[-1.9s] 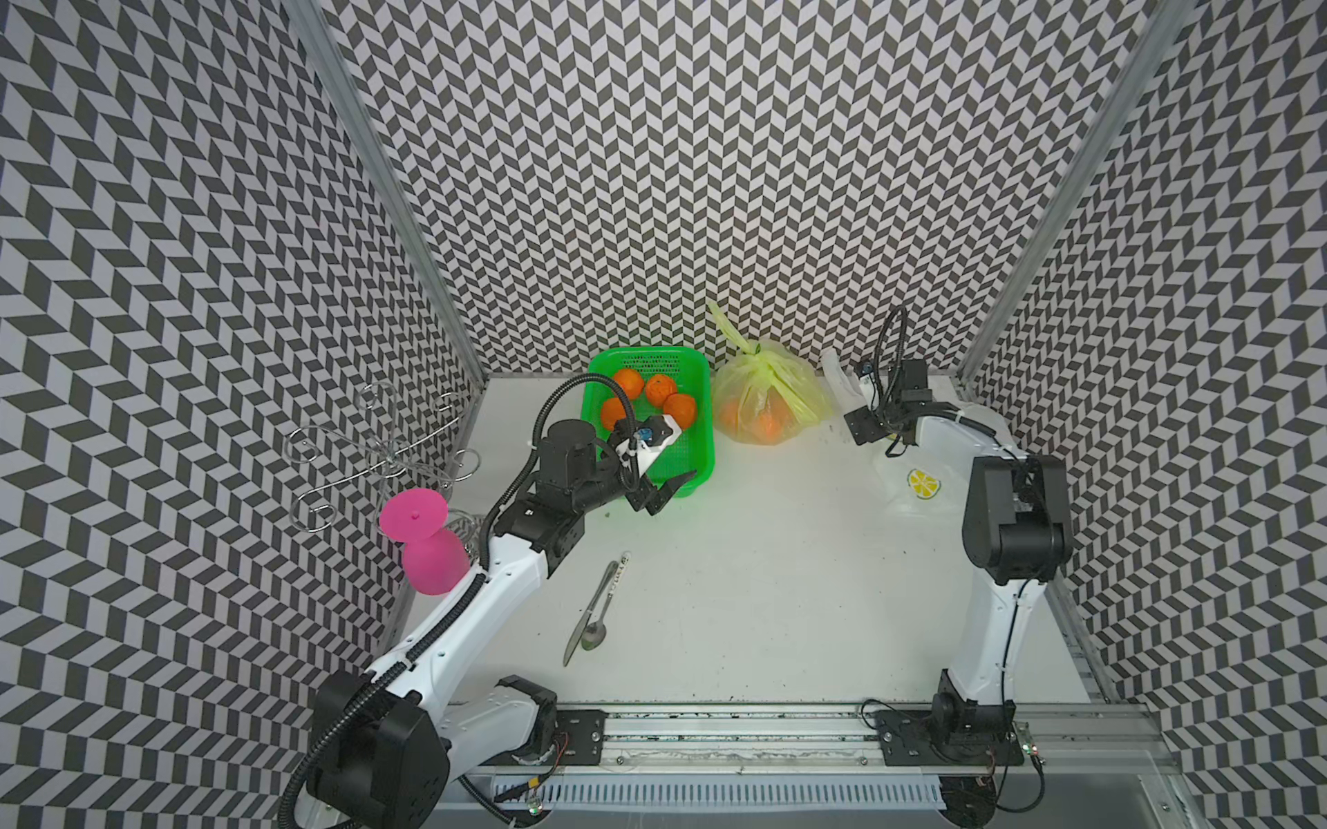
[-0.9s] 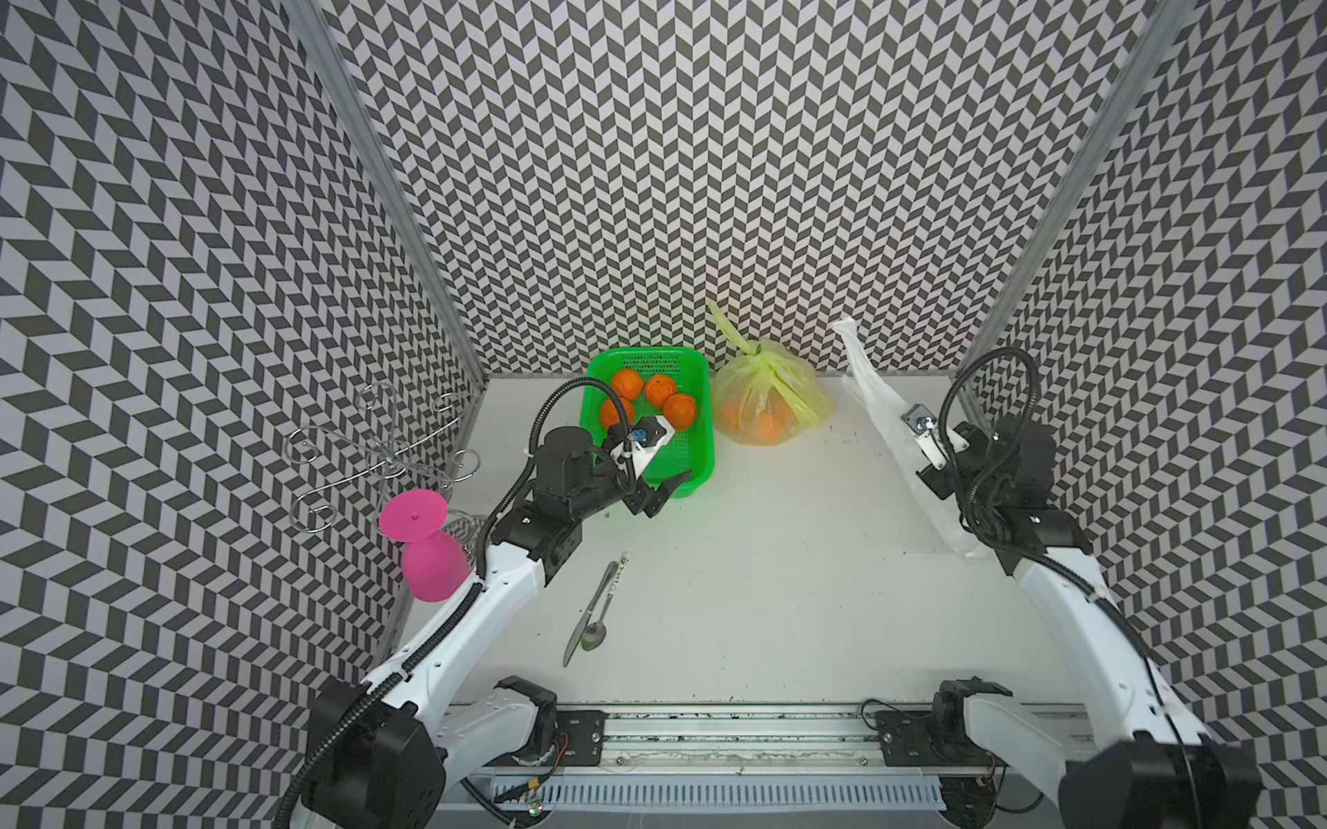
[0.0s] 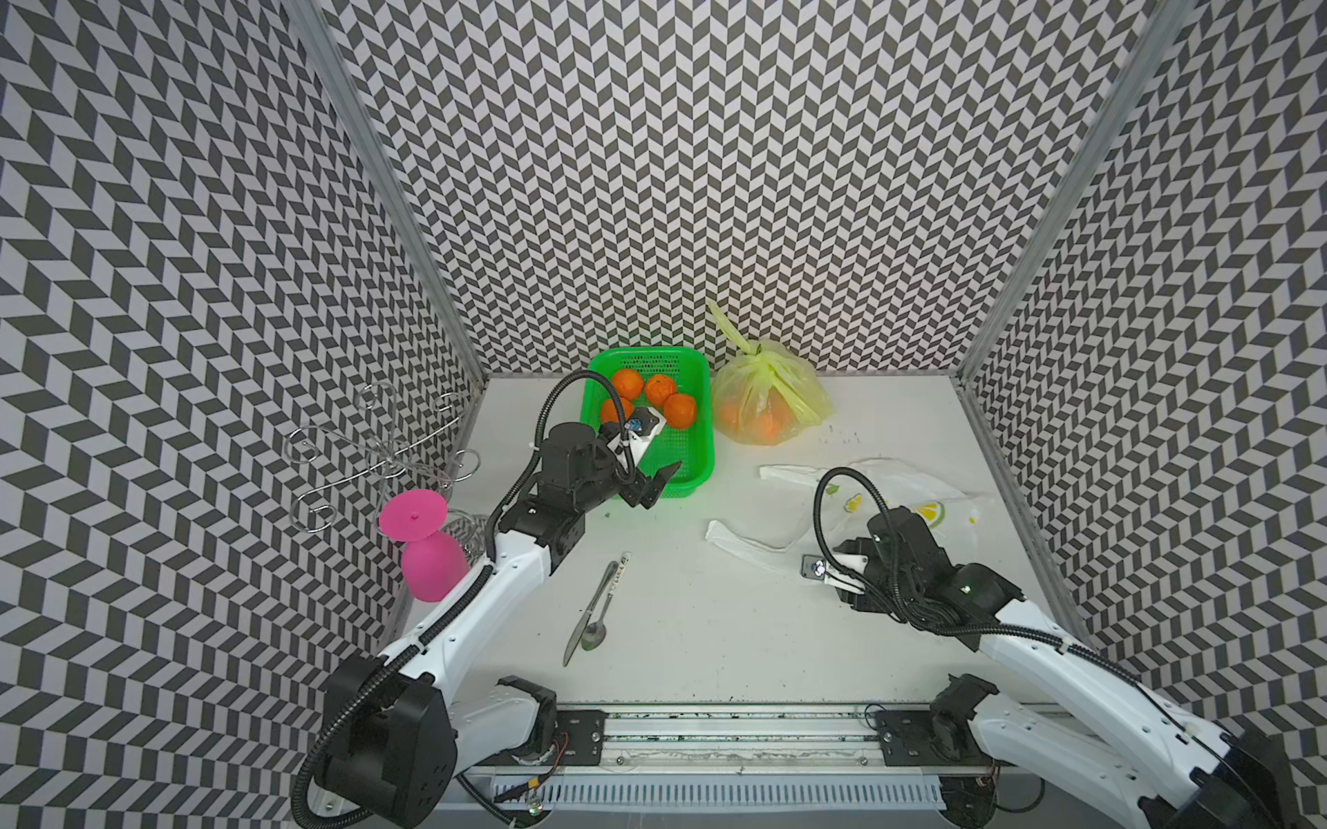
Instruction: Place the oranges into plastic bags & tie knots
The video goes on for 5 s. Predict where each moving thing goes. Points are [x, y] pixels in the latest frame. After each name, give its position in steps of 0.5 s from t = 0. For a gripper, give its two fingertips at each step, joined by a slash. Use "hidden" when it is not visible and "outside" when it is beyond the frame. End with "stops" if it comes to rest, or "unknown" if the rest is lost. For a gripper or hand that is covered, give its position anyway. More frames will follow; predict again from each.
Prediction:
white plastic bag with lemon print: [881, 518] [919, 559] [913, 558] [883, 547] [850, 536] [833, 524] [843, 514] [852, 504] stops
robot's left gripper: [643, 430]/[679, 464] [652, 434]/[685, 469] [657, 437]/[689, 473] [657, 437]/[689, 473] [658, 438]/[689, 473] [656, 439]/[688, 474] [657, 439]/[688, 474] [717, 462]/[740, 504] [757, 430]/[783, 465] [781, 459]/[782, 460] [790, 467]/[791, 467]
robot's right gripper: [834, 579]/[835, 552] [860, 528]/[887, 493] [876, 505]/[909, 500] [782, 504]/[798, 487] [797, 537]/[825, 505] [789, 552]/[810, 521] [815, 522]/[815, 522] [845, 457]/[845, 457] [837, 462]/[837, 462] [841, 475]/[847, 468] [829, 511]/[861, 475]

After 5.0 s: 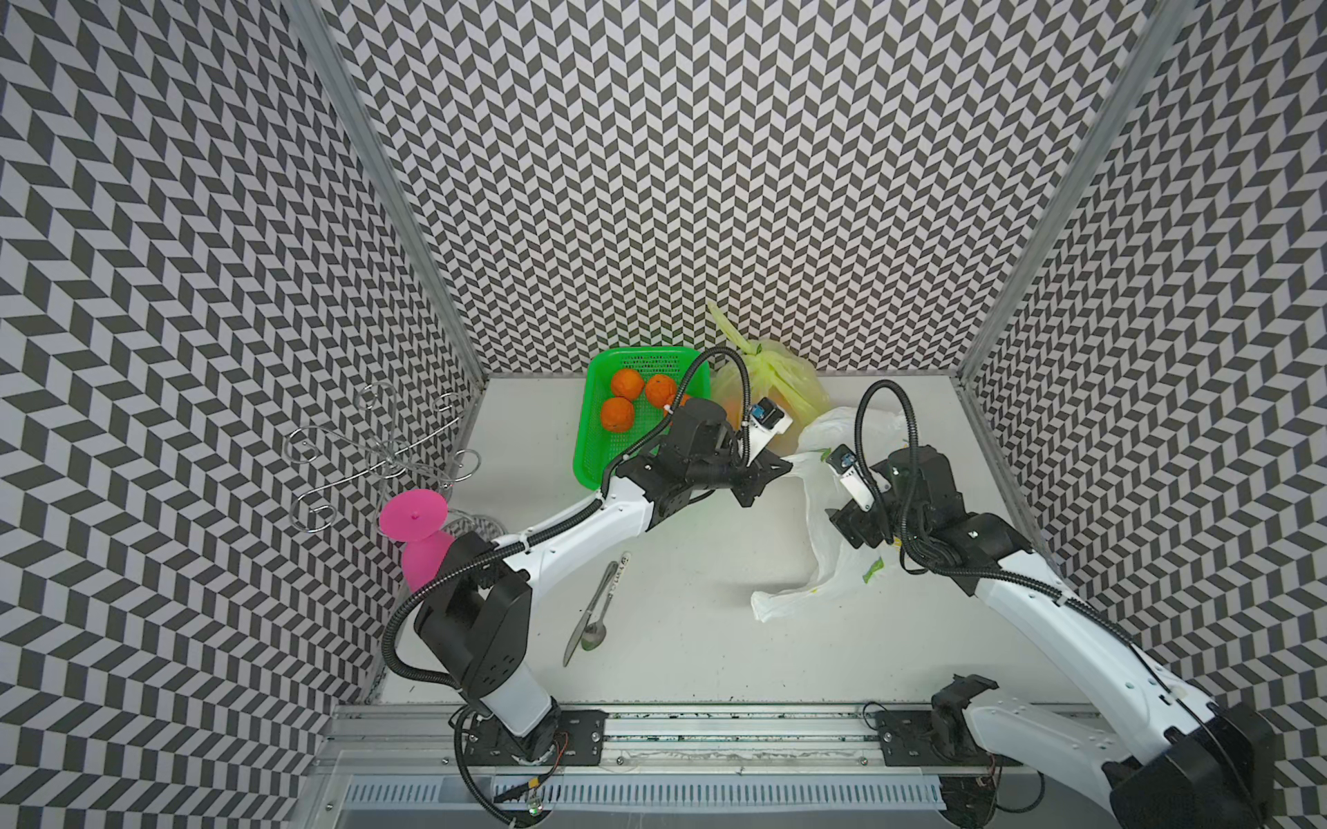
white plastic bag with lemon print: [854, 504] [850, 504] [840, 492] [843, 487] [839, 487] [835, 490] [833, 492] [822, 492] [815, 495] stops
orange: [680, 410] hidden hidden [680, 410] [681, 410] [683, 414] [685, 442] [725, 501] [766, 509] [776, 507] [777, 528]
robot's left gripper: [790, 467]/[791, 467] [784, 460]/[784, 460] [765, 453]/[776, 464] [649, 417]/[681, 443] [656, 398]/[688, 417] [671, 404]/[700, 416] [673, 427]/[697, 439] [728, 514]/[735, 547] [761, 480]/[771, 514] [776, 478]/[791, 511] [766, 456]/[789, 501]
robot's right gripper: [829, 511]/[861, 475] [851, 499]/[869, 483] [848, 463]/[848, 463] [843, 459]/[843, 459] [835, 460]/[836, 460] [835, 462]/[835, 462] [833, 465]/[834, 465] [816, 459]/[816, 459] [803, 472]/[803, 472] stops

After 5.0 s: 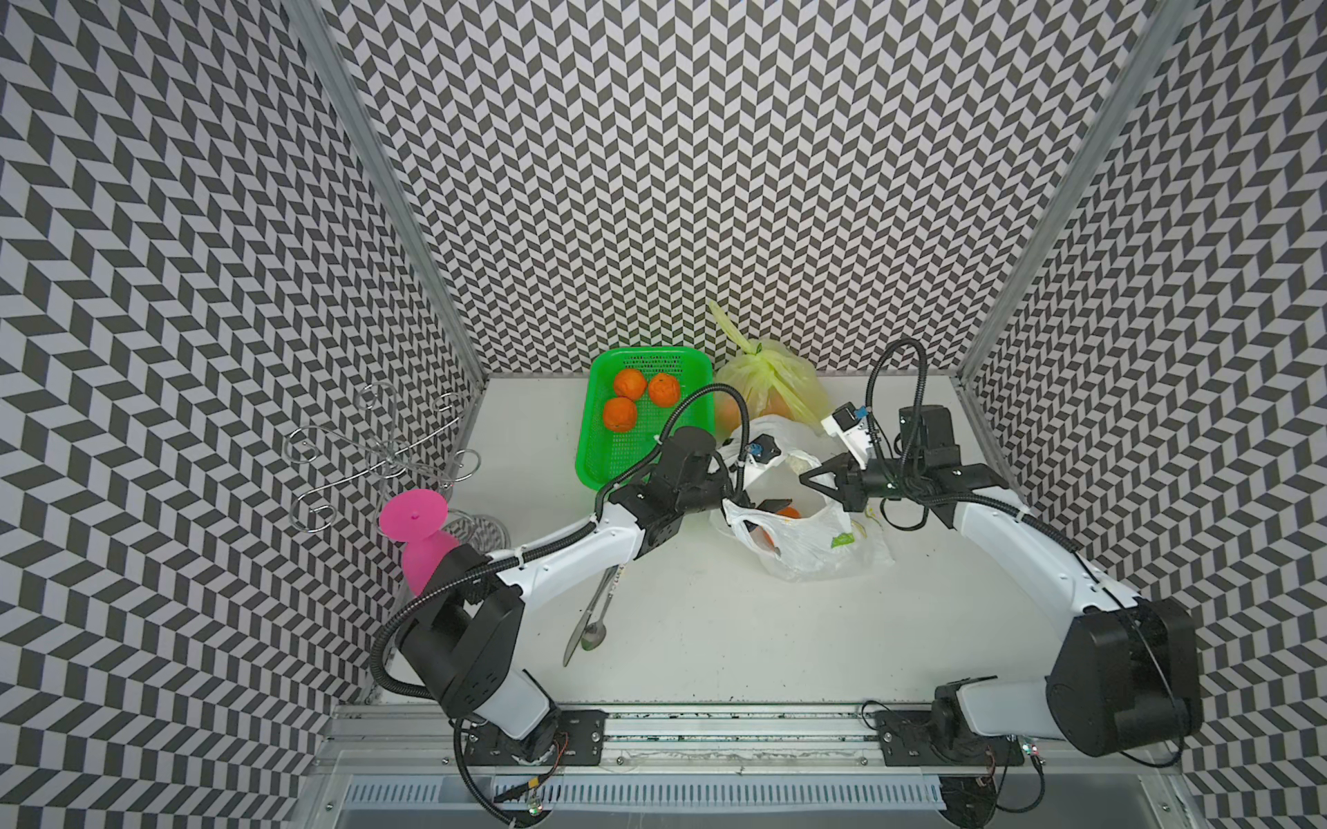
orange: [620, 414] [620, 414] hidden hidden hidden hidden [766, 506] [800, 506] hidden hidden hidden
robot's left gripper: [766, 457]/[789, 502] [753, 470]/[768, 517] [652, 425]/[679, 461] [612, 393]/[642, 420] [616, 403]/[639, 425] [655, 423]/[677, 452] [772, 497]/[777, 536] [791, 482]/[806, 519] [781, 469]/[799, 516] [736, 470]/[746, 520] [640, 400]/[669, 427]
robot's right gripper: [801, 478]/[801, 478] [814, 470]/[815, 470] [825, 461]/[825, 461] stops

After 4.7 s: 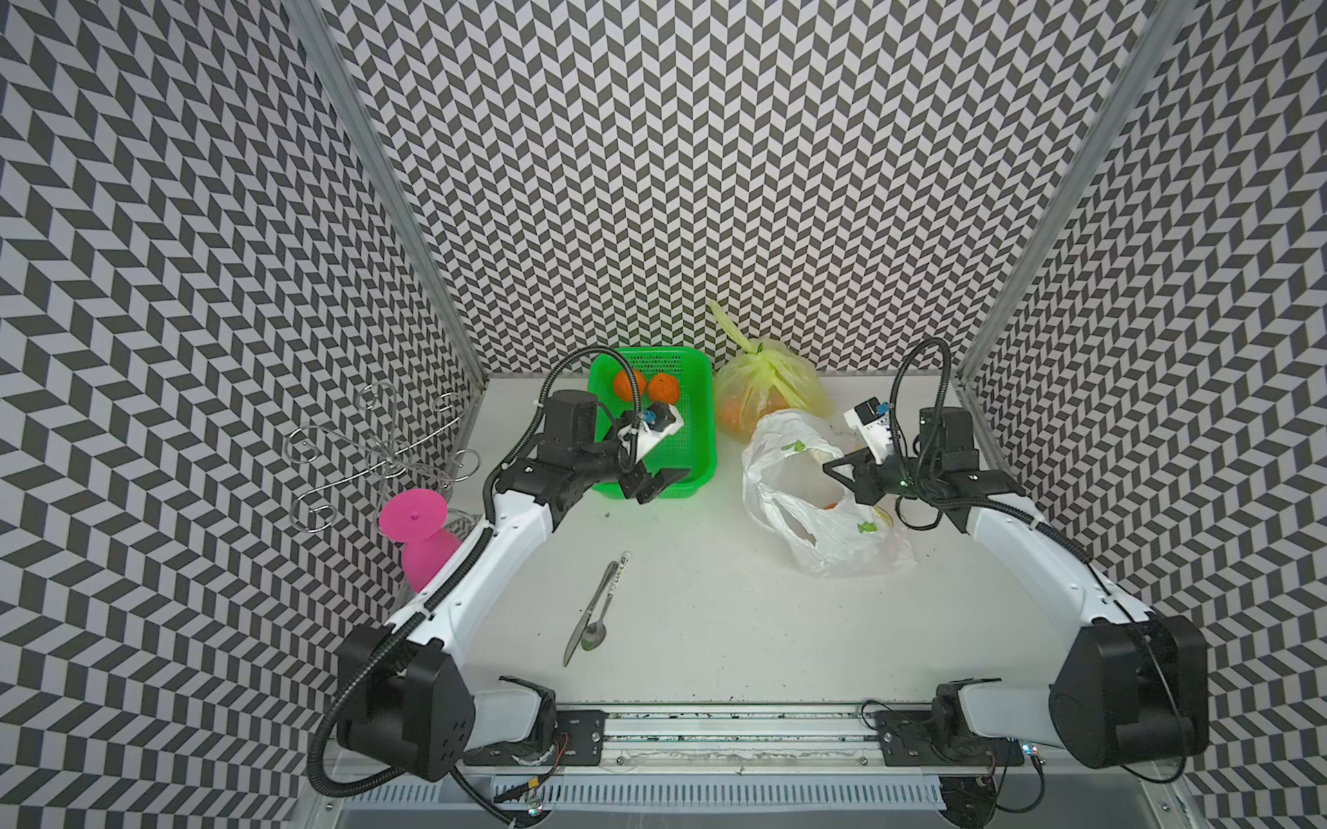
orange: hidden hidden [829, 516] [829, 516] [829, 516] [829, 518] hidden hidden hidden hidden [809, 495]
orange: [663, 390] [664, 389] [665, 388] [675, 401] [722, 472] [775, 498] [787, 512] [792, 531] [792, 529] [790, 513] [790, 510]
robot's left gripper: [668, 431]/[689, 472] [641, 388]/[670, 412] [652, 378]/[676, 400] [662, 393]/[683, 414] [717, 463]/[730, 500] [770, 488]/[781, 523] [770, 479]/[786, 516] [764, 470]/[782, 513] [740, 464]/[756, 511] [701, 450]/[719, 493] [628, 405]/[659, 434]

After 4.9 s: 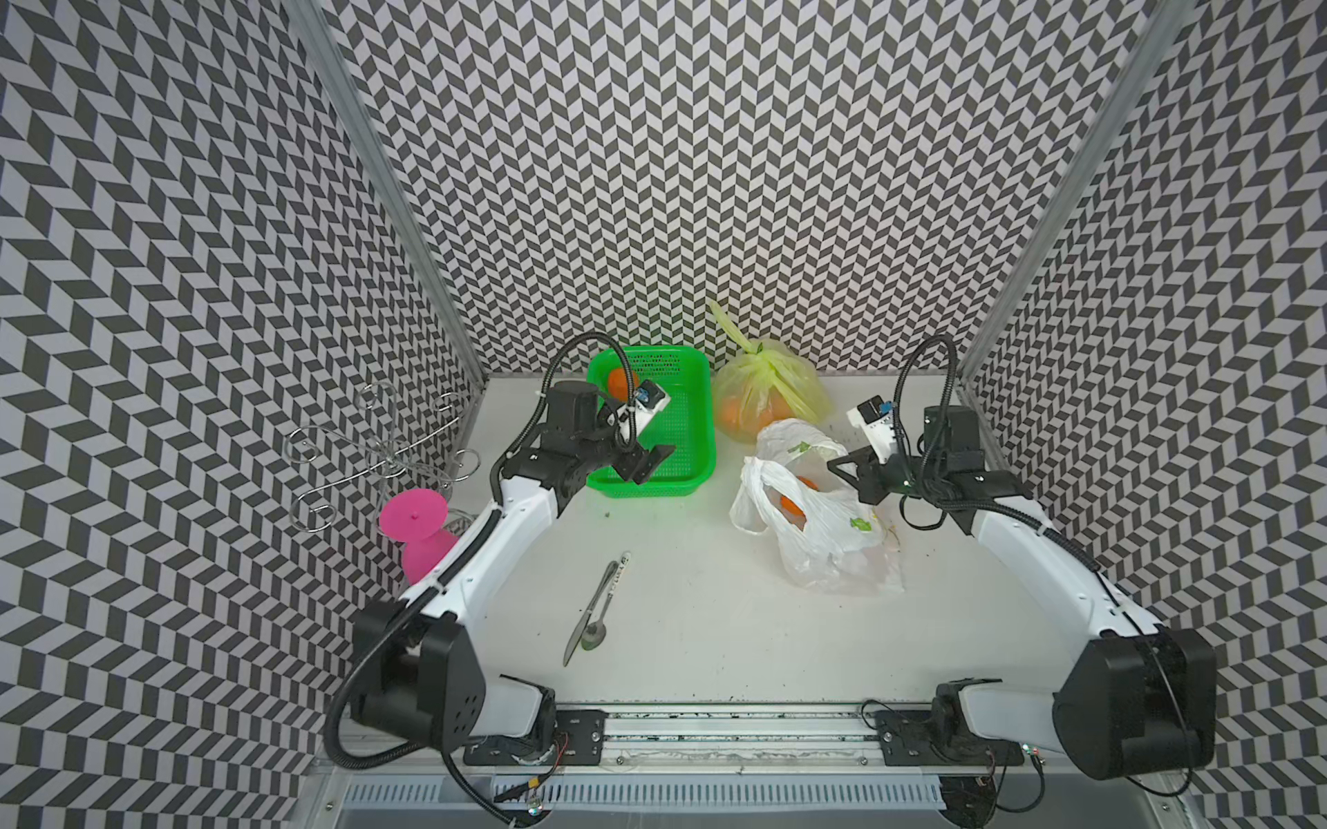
orange: [622, 383] hidden hidden hidden [682, 454] [744, 504] [780, 524] stops
robot's left gripper: [643, 416]/[673, 450] [611, 387]/[638, 415] [612, 372]/[632, 394] [619, 388]/[639, 409] [650, 420]/[670, 447] [739, 495]/[747, 530] [756, 498]/[768, 533] [742, 472]/[757, 516] [730, 440]/[743, 484] [759, 452]/[764, 497] [768, 468]/[769, 510]

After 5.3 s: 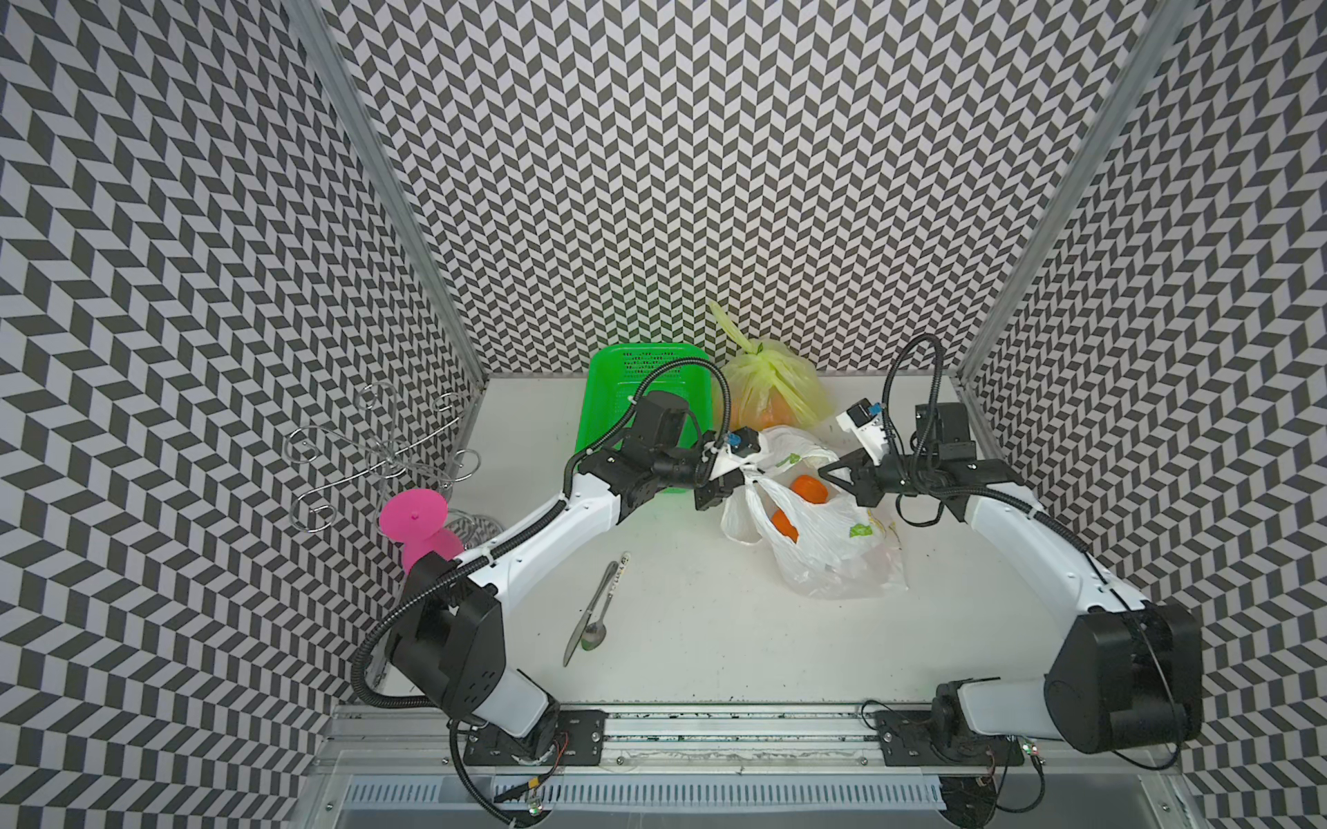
white plastic bag with lemon print: [817, 518] [800, 522] [794, 524] [797, 517] [791, 501] [784, 506] [780, 514] stops
orange: [807, 491] [777, 499] [775, 502] [772, 500] hidden hidden hidden hidden hidden hidden hidden
orange: [784, 524] [798, 560] [775, 553] hidden hidden hidden hidden hidden hidden hidden hidden
robot's left gripper: [761, 473]/[762, 477] [729, 457]/[730, 458] [727, 459]/[728, 460] [727, 460]/[728, 461] [718, 419]/[718, 420] [714, 432]/[715, 433] [713, 427]/[714, 428] [716, 428]/[717, 429] [718, 425]/[718, 426] [692, 401]/[715, 444] [709, 423]/[722, 473]
robot's right gripper: [819, 472]/[820, 471] [810, 440]/[829, 407] [779, 576]/[767, 506] [720, 562]/[718, 549] [837, 392]/[837, 392] [831, 388]/[836, 382] [853, 432]/[895, 390] [828, 482]/[864, 435] [830, 459]/[843, 444] [829, 432]/[830, 432] [828, 434]/[828, 434]

